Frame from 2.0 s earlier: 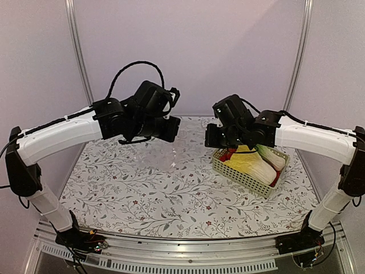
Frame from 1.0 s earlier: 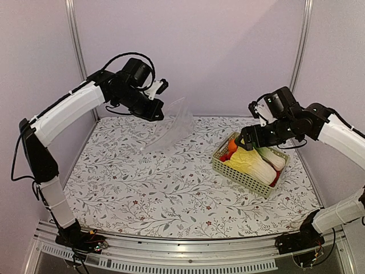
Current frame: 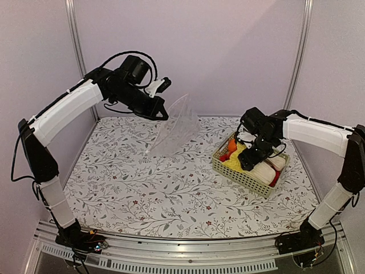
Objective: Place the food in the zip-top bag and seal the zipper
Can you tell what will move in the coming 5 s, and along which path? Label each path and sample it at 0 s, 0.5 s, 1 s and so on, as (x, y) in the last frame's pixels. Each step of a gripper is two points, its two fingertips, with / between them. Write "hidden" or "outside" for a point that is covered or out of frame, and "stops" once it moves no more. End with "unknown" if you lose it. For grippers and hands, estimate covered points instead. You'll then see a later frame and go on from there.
clear zip-top bag: (176, 128) (178, 126) (180, 125) (192, 134) (199, 139) (198, 142) (187, 143) (174, 148) (177, 154) (184, 154) (187, 147)
yellow napa cabbage: (251, 163) (254, 138) (255, 112) (216, 80) (208, 75) (212, 86) (221, 86) (216, 92) (217, 97) (220, 100) (222, 104)
robot's left gripper: (167, 119)/(167, 119) (167, 118)/(167, 118) (171, 115)/(171, 115) (188, 120)/(188, 120) (194, 125)/(194, 125) (195, 128)/(195, 128) (194, 120)/(194, 120) (194, 120)/(194, 120) (195, 125)/(195, 125) stops
robot's right gripper: (244, 168)/(257, 158) (250, 160)/(252, 158) (259, 113)/(263, 112) (219, 81)/(222, 81) (209, 75)/(212, 76) (212, 83)/(215, 85) (223, 86)/(226, 87) (217, 96)/(220, 96) (218, 92)/(221, 95) (223, 100)/(225, 103) (224, 102)/(226, 106)

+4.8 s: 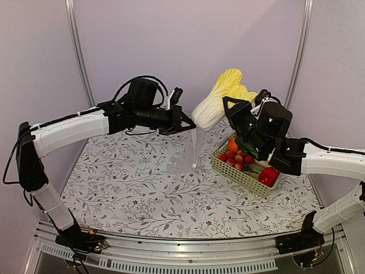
clear zip-top bag: (190, 150) (181, 142) (179, 140) (176, 144) (173, 148) (175, 148) (177, 149) (173, 148) stops
yellow napa cabbage: (223, 100) (220, 112) (219, 106) (214, 103) (207, 107) (207, 117) (204, 128) (202, 134) (203, 137) (202, 135) (198, 135)
robot's left gripper: (195, 125)/(195, 125) (191, 118)/(191, 118) (193, 115)/(193, 115) (197, 115)/(197, 115) (198, 111)/(198, 111) (197, 110)/(197, 110) (199, 114)/(199, 114) (196, 115)/(196, 115) (195, 117)/(195, 117) (194, 115)/(194, 115) (193, 114)/(193, 114)
robot's right gripper: (224, 100)/(226, 103) (222, 113)/(224, 115) (219, 115)/(221, 117) (213, 103)/(216, 105) (202, 113)/(207, 115) (201, 117)/(221, 120) (206, 114)/(224, 116) (226, 116)/(244, 120) (239, 138)/(250, 145) (225, 143)/(235, 151) (217, 135)/(223, 141)

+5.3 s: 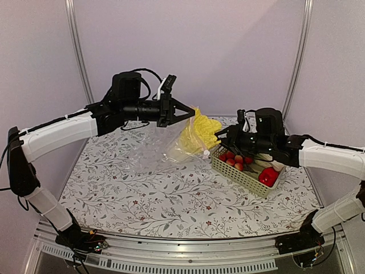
clear zip-top bag: (169, 146) (167, 145) (182, 147) (184, 142) (186, 137) (182, 136) stops
yellow napa cabbage: (195, 136) (192, 138) (192, 136) (189, 145) (186, 155) (184, 154) stops
bunch of red lychees: (236, 159) (236, 159) (236, 159) (236, 159) (236, 159) (236, 159) (236, 159) (236, 159) (237, 160) (246, 150) (244, 117)
robot's left gripper: (194, 113)/(194, 113) (194, 112)/(194, 112) (181, 116)/(181, 116) (166, 123)/(166, 123) (165, 119)/(165, 119) (165, 116)/(165, 116) (165, 115)/(165, 115) (165, 115)/(165, 115) (166, 115)/(166, 115) (167, 116)/(167, 116) (169, 115)/(169, 115)
robot's right gripper: (214, 136)/(218, 141) (210, 138)/(211, 139) (212, 134)/(212, 134) (209, 113)/(209, 113) (207, 121)/(207, 121) (224, 117)/(242, 121) (249, 139)/(266, 144) (237, 159)/(248, 162) (236, 159)/(244, 160) (245, 138)/(252, 140) (256, 103)/(263, 106)

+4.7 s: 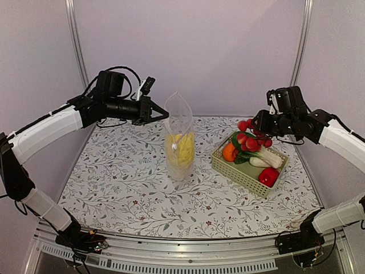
clear zip-top bag: (180, 137) (184, 137) (188, 139) (191, 141) (192, 142) (195, 140) (192, 145) (188, 146) (185, 145) (184, 145) (182, 146)
yellow napa cabbage: (180, 155) (183, 154) (186, 154) (188, 154) (189, 155) (189, 155) (184, 157) (179, 158) (174, 159) (171, 159) (168, 159)
bunch of red lychees: (253, 135) (238, 105) (217, 86) (195, 94) (195, 118) (206, 128) (196, 143) (190, 150) (187, 152) (186, 152) (183, 154)
robot's left gripper: (168, 115)/(168, 115) (171, 115)/(171, 115) (182, 113)/(182, 113) (183, 113)/(183, 113) (183, 114)/(183, 114) (182, 114)/(182, 114) (182, 113)/(182, 113) (182, 115)/(182, 115) (181, 116)/(181, 116) (181, 116)/(181, 116) (177, 120)/(177, 120)
robot's right gripper: (253, 122)/(260, 124) (251, 90)/(257, 94) (223, 46)/(228, 50) (192, 67)/(196, 71) (197, 94)/(203, 96) (208, 107)/(216, 107) (192, 122)/(199, 120) (179, 140)/(186, 139) (188, 118)/(204, 115) (206, 124)/(221, 123) (239, 132)/(256, 132)

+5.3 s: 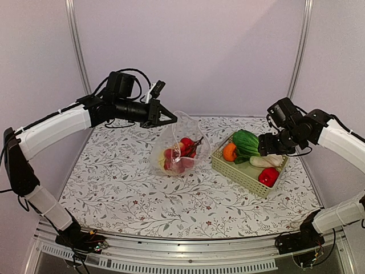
red bell pepper: (269, 177) (269, 177) (268, 177) (267, 177) (262, 175) (261, 176) (263, 171) (258, 141) (219, 123) (189, 134) (188, 133)
robot's right gripper: (259, 149)/(278, 148) (260, 168)/(277, 165) (262, 175)/(280, 172) (258, 175)/(275, 172) (254, 172)/(273, 169) (253, 174)/(272, 172) (257, 172)/(274, 170) (256, 138)/(272, 140) (213, 120)/(223, 122) (184, 132)/(196, 133) (183, 128)/(200, 130)

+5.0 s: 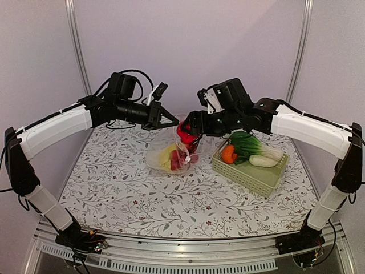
clear zip-top bag: (179, 148) (177, 149) (178, 148) (179, 148) (176, 150) (173, 153) (174, 153) (175, 154) (179, 152) (195, 145) (210, 145)
yellow napa cabbage: (164, 159) (161, 162) (163, 162) (164, 163) (161, 165) (160, 169) (160, 169) (161, 169) (165, 167) (186, 158) (208, 151)
bunch of red lychees: (184, 156) (183, 158) (183, 159) (182, 159) (183, 158) (184, 158) (184, 159) (184, 160) (184, 160) (195, 156) (213, 150)
red bell pepper: (188, 132) (195, 141) (195, 140) (196, 141) (195, 139) (195, 137) (196, 138) (196, 140) (196, 143) (202, 147) (213, 156)
robot's left gripper: (178, 123)/(178, 123) (176, 121)/(176, 121) (176, 118)/(176, 118) (176, 118)/(176, 118) (176, 119)/(176, 119) (176, 120)/(176, 120) (176, 120)/(176, 120) (176, 120)/(176, 120) (175, 121)/(175, 121) (177, 112)/(178, 111) (177, 120)/(188, 125)
robot's right gripper: (182, 128)/(199, 130) (178, 129)/(199, 130) (198, 115)/(218, 115) (197, 131)/(209, 129) (199, 129)/(209, 127) (197, 125)/(207, 124) (195, 123)/(204, 122) (191, 124)/(200, 123) (195, 125)/(195, 125) (208, 118)/(208, 118) (222, 110)/(222, 110)

